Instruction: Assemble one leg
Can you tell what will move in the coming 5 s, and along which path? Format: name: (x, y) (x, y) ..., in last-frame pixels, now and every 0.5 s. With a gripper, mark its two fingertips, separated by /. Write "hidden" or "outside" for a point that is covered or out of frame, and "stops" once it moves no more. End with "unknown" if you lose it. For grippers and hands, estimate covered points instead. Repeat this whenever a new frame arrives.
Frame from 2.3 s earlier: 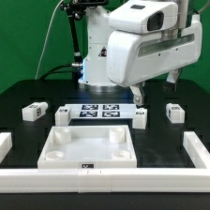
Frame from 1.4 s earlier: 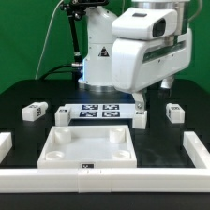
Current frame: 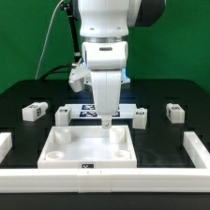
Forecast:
white square tabletop: (88, 149) (88, 149) (88, 149) (88, 149) (90, 149) (105, 149) (134, 149) (151, 150) stops
gripper: (106, 126)/(105, 113) (106, 133)/(105, 119) (98, 142)/(98, 128) (98, 140)/(98, 132) (98, 136)/(98, 135) (102, 136)/(102, 135) (140, 137)/(139, 135) (152, 137)/(152, 136) (153, 142)/(150, 132) (153, 144)/(149, 130) (157, 126)/(154, 114)

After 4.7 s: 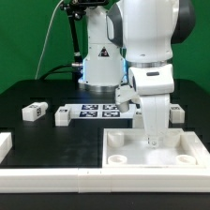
gripper: (153, 143)/(149, 129) (158, 114)/(157, 103) (156, 111)/(159, 101) (160, 107)/(182, 100) (163, 108)/(190, 103) (168, 109)/(193, 104) (167, 108)/(191, 103) (165, 109)/(189, 106) (163, 110)/(187, 107) (162, 113)/(186, 110) (169, 113)/(180, 111)

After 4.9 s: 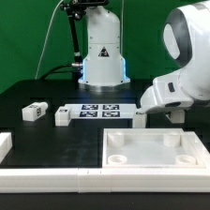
white table leg with tags: (175, 113) (175, 114) (176, 100) (178, 98) (178, 99) (173, 102) (173, 98) (171, 99) (174, 105) (179, 114) (184, 123)
gripper: (168, 113)/(181, 111) (169, 113)/(180, 111) (170, 98)/(181, 96) (173, 101)/(184, 99) (171, 98)/(182, 96) (167, 102)/(179, 100) (165, 95)/(179, 93) (156, 98)/(170, 97) (168, 104)/(182, 102) (173, 121)/(188, 118) (174, 123)/(190, 121)

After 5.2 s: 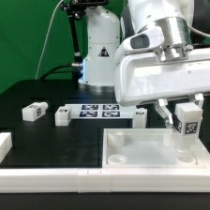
white table leg with tags: (186, 127) (187, 135) (186, 140) (185, 140) (185, 140) (186, 140) (187, 140) (186, 140) stops
gripper: (176, 126)/(192, 124) (177, 136)/(192, 133) (175, 140)/(192, 137) (166, 142)/(200, 137) (167, 138)/(201, 132) (169, 133)/(203, 126) (170, 130)/(203, 119) (170, 130)/(205, 121) (165, 135)/(202, 127) (170, 133)/(197, 127) (175, 132)/(192, 128)

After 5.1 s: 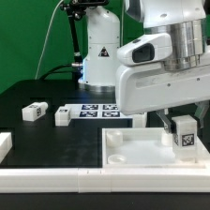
gripper: (175, 132)/(192, 129) (175, 129)/(192, 130) (178, 129)/(192, 131) (174, 129)/(197, 131) (165, 134)/(207, 132) (168, 134)/(206, 130) (179, 133)/(196, 131) (178, 133)/(196, 133) (179, 132)/(194, 134) (179, 131)/(195, 135) (169, 131)/(208, 134)

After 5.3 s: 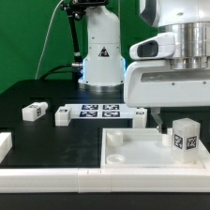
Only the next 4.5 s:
gripper: (168, 133)/(208, 132) (169, 134)/(204, 130) (179, 133)/(195, 131) (177, 132)/(196, 133) (178, 131)/(193, 134) (181, 130)/(192, 134) (169, 130)/(205, 135) (168, 132)/(208, 132) (168, 135)/(205, 130) (178, 133)/(194, 132)

